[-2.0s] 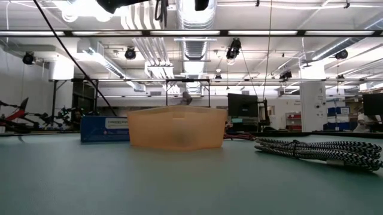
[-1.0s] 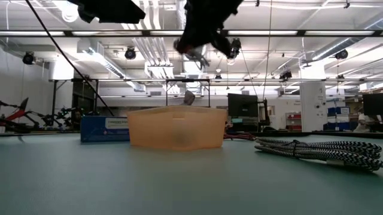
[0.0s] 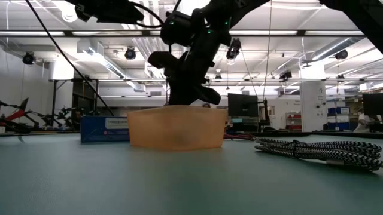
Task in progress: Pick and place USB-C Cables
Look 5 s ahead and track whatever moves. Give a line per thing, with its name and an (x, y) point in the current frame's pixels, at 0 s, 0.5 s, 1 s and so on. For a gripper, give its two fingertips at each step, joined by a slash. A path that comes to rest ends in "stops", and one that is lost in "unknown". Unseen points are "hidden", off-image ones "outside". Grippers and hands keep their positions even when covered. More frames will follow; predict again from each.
robot's right gripper: (170, 114)/(171, 115) (171, 117)/(171, 117) (171, 117)/(171, 117) (170, 117)/(172, 118) (169, 116)/(173, 118) (166, 111)/(174, 115) (172, 76)/(177, 81) (181, 70)/(186, 74) (181, 70)/(185, 73) (191, 57)/(194, 60) (207, 74)/(210, 76)

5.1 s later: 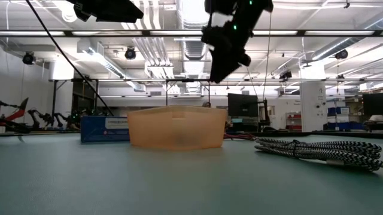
red coiled cable: (237, 137) (237, 137) (237, 137) (237, 137) (237, 137) (237, 136) (236, 136) (227, 120) (215, 101) (204, 82) (186, 88)
robot's right gripper: (211, 81)/(215, 82) (228, 109)/(234, 109) (228, 126)/(234, 126) (228, 136)/(234, 136) (230, 141)/(235, 141) (232, 142)/(233, 142) (232, 141)/(232, 141) (233, 123)/(233, 123) (224, 99)/(224, 99) (201, 84)/(201, 84) (183, 91)/(184, 91)

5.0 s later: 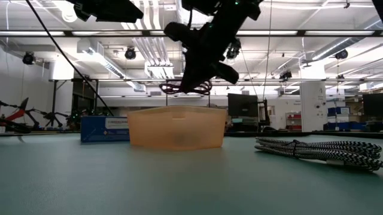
red coiled cable: (186, 88) (187, 109) (187, 109) hidden hidden hidden hidden hidden hidden hidden hidden
robot's right gripper: (183, 91)/(184, 91) (185, 112)/(185, 112) (185, 112)/(185, 112) (182, 120)/(183, 120) (182, 126)/(183, 126) (180, 126)/(184, 126) (181, 113)/(186, 114) (185, 80)/(188, 82) (209, 62)/(212, 65) (258, 65)/(265, 70) (271, 87)/(285, 92)

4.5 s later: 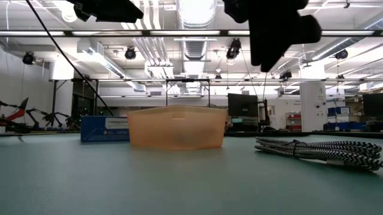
black-and-white braided cable: (320, 153) (320, 153) (320, 153) (320, 153) (320, 153) (317, 151) (315, 145) (318, 118) (317, 71) (296, 39) (279, 13)
robot's left gripper: (135, 19)/(141, 15) (135, 19)/(141, 15) (135, 19)/(141, 15) (135, 19)/(141, 15) (135, 19)/(141, 15) (135, 19)/(141, 15) (135, 19)/(141, 15) (135, 17)/(141, 12) (136, 16)/(142, 10) (139, 9)/(145, 0) outside
robot's right gripper: (258, 65)/(265, 70) (271, 87)/(285, 92) (262, 105)/(278, 111) (277, 140)/(292, 141) (283, 162)/(298, 159) (291, 162)/(299, 161) (294, 161)/(296, 160) (307, 131)/(307, 131) (303, 74)/(304, 75) (265, 11)/(265, 12) outside

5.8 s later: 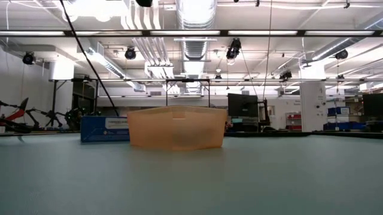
black-and-white braided cable: hidden hidden hidden hidden (169, 22) (169, 36) (170, 63) (171, 83) hidden hidden hidden
robot's left gripper: outside outside outside outside outside (168, 49)/(167, 50) (171, 72)/(169, 73) (172, 96)/(170, 97) (176, 103)/(174, 104) (179, 102)/(171, 106) (180, 94)/(172, 98)

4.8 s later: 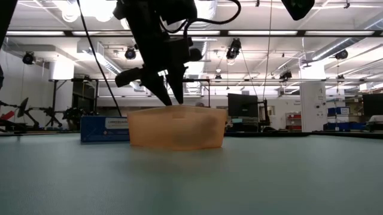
robot's left gripper: (179, 101)/(172, 105) (197, 53)/(192, 58) (175, 27)/(175, 27) (132, 22)/(131, 22) (110, 35)/(110, 35) (102, 44)/(102, 44) (97, 46)/(97, 46) (96, 47)/(96, 47) (95, 71)/(95, 71) (95, 79)/(95, 79) (95, 85)/(95, 85)
robot's right gripper: outside outside/(264, 2) (260, 2)/(253, 11) (260, 13)/(253, 19) (273, 6)/(265, 13) (287, 13)/(281, 19) (296, 17)/(291, 21) (303, 20)/(300, 22) (302, 49)/(300, 50) (301, 62)/(299, 63) (301, 64)/(299, 65)

